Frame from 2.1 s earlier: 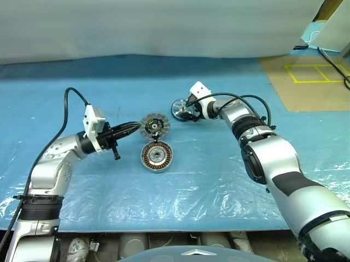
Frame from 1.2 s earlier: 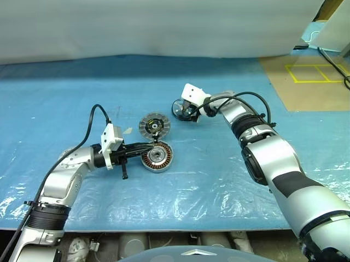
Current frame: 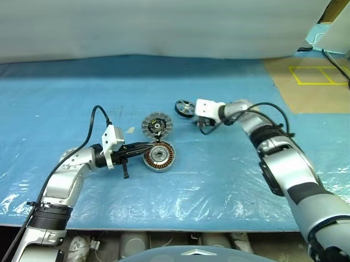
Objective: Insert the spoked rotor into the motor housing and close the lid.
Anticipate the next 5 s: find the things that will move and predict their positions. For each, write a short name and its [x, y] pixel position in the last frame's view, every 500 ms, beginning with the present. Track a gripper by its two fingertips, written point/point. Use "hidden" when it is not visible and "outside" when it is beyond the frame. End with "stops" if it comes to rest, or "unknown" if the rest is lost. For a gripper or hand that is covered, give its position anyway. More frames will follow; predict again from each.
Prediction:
spoked rotor: [185, 109] [179, 108] [181, 108] [182, 108] [182, 109] [181, 108] [196, 121] [184, 140] [167, 147] stops
round metal motor lid: [157, 126] [153, 125] [154, 125] [155, 125] [154, 126] [154, 126] [160, 125] [157, 126] [157, 127] [157, 126] [165, 124]
left gripper: [154, 144]/[154, 146] [156, 142]/[156, 144] [155, 143]/[155, 145] [154, 145]/[154, 147] [153, 146]/[153, 148] [154, 146]/[154, 148] [154, 147]/[154, 149] [151, 152]/[151, 155] [148, 162]/[148, 165] [148, 164]/[148, 167] [146, 167]/[146, 170]
right gripper: [192, 123]/[196, 110] [197, 135]/[199, 118] [187, 110]/[191, 97] [179, 111]/[185, 103] [179, 112]/[183, 106] [180, 112]/[184, 107] [196, 124]/[200, 115] [186, 143]/[187, 133] [170, 149]/[171, 139] [167, 150]/[167, 141] [167, 151]/[166, 142]

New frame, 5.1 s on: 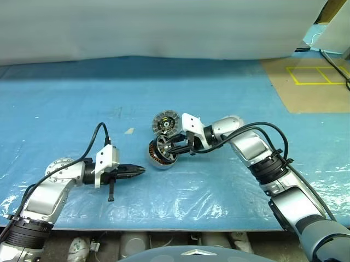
spoked rotor: [166, 149] [163, 152] [155, 155] [155, 155] [155, 155] [156, 155] [158, 155] stops
round motor housing: [162, 153] [161, 155] [155, 157] [155, 157] [155, 157] [156, 157] [159, 157] stops
round metal motor lid: [167, 124] [163, 125] [154, 127] [154, 127] [153, 127] [155, 127] [159, 127] [165, 134] [167, 149] [165, 154] [163, 155]
left gripper: [145, 168]/[145, 170] [145, 168]/[145, 170] [144, 170]/[144, 172] [144, 165]/[144, 168] [141, 152]/[141, 154] [148, 133]/[149, 135] [164, 113]/[164, 115] [172, 124]/[173, 127] [177, 138]/[177, 141] [177, 152]/[176, 155] [170, 157]/[169, 159]
right gripper: [167, 152]/[166, 142] [167, 152]/[165, 140] [162, 145]/[160, 131] [151, 147]/[152, 145] [151, 151]/[152, 149] [159, 148]/[159, 145] [173, 143]/[173, 141] [186, 144]/[187, 142] [194, 145]/[195, 143] [196, 144]/[196, 142] [193, 143]/[194, 142]

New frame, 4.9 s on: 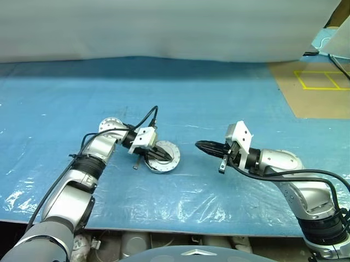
round motor housing: [160, 157] [157, 158] [157, 158] [157, 158] [155, 156] [153, 155] [150, 152] [149, 151] [150, 151] [152, 151] [153, 151]
round metal motor lid: [164, 156] [161, 155] [161, 155] [162, 155] [159, 154] [154, 152] [150, 150] [149, 148] [151, 149] stops
left gripper: [172, 158]/[171, 160] [161, 151]/[160, 153] [144, 169]/[144, 171] [137, 171]/[138, 173] [139, 161]/[139, 163] [132, 166]/[133, 168] [130, 166]/[131, 168] [131, 161]/[132, 163] [135, 150]/[136, 152] [143, 151]/[144, 153] [144, 151]/[145, 153]
right gripper: [195, 145]/[196, 143] [184, 139]/[185, 136] [167, 153]/[172, 131] [159, 162]/[162, 140] [156, 162]/[158, 142] [150, 160]/[152, 141] [146, 157]/[149, 139] [144, 156]/[148, 138] [145, 156]/[149, 138] [147, 156]/[151, 138] [157, 153]/[161, 143]

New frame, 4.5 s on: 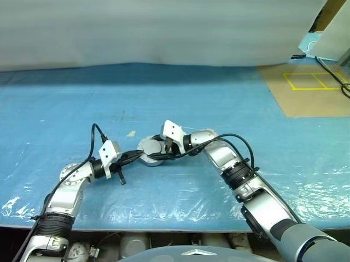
right gripper: [147, 156]/[151, 138] [157, 153]/[161, 143] [167, 149]/[170, 147] [170, 154]/[173, 157] [162, 140]/[167, 144] [166, 147]/[169, 150] [166, 144]/[169, 147] [165, 144]/[168, 148] [162, 147]/[165, 151] [159, 148]/[163, 152] [158, 144]/[162, 149]

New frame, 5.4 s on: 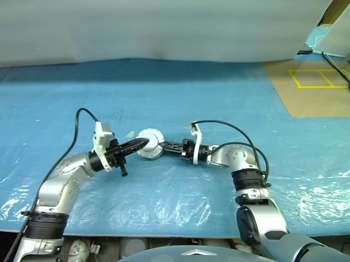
round motor housing: [150, 145] [150, 121] [149, 111] [151, 111] [152, 110] [150, 111] [150, 109] [148, 107] [138, 96] [98, 103] [84, 108]
round metal motor lid: [150, 142] [150, 118] [149, 108] [151, 108] [152, 107] [150, 108] [150, 106] [148, 104] [138, 93] [97, 99] [83, 104]
left gripper: [149, 139]/[149, 141] [137, 132]/[135, 135] [133, 124]/[131, 129] [137, 117]/[136, 125] [141, 110]/[140, 120] [146, 108]/[144, 120] [146, 105]/[144, 118] [144, 103]/[142, 116] [134, 93]/[133, 106] [94, 98]/[95, 109] [62, 99]/[63, 107]
right gripper: [159, 144]/[162, 148] [159, 121]/[163, 128] [159, 112]/[163, 120] [160, 111]/[164, 119] [162, 110]/[165, 119] [159, 111]/[164, 119] [159, 109]/[164, 118] [157, 108]/[162, 116] [157, 107]/[160, 116] [161, 116]/[164, 121] [161, 120]/[164, 123]

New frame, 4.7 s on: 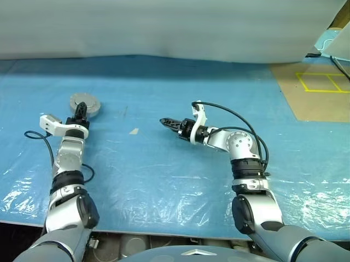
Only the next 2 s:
round motor housing: [85, 106] [83, 109] [81, 111] [78, 112] [74, 114]
round metal motor lid: [85, 103] [82, 105] [80, 107] [77, 109] [73, 110]
left gripper: [83, 102]/[83, 111] [48, 96]/[49, 104] [14, 91]/[16, 97] [81, 91]/[86, 98] [137, 110]/[149, 117]
right gripper: [160, 120]/[163, 123] [162, 120]/[165, 123] [164, 120]/[166, 123] [184, 116]/[192, 116] [197, 123]/[213, 119]

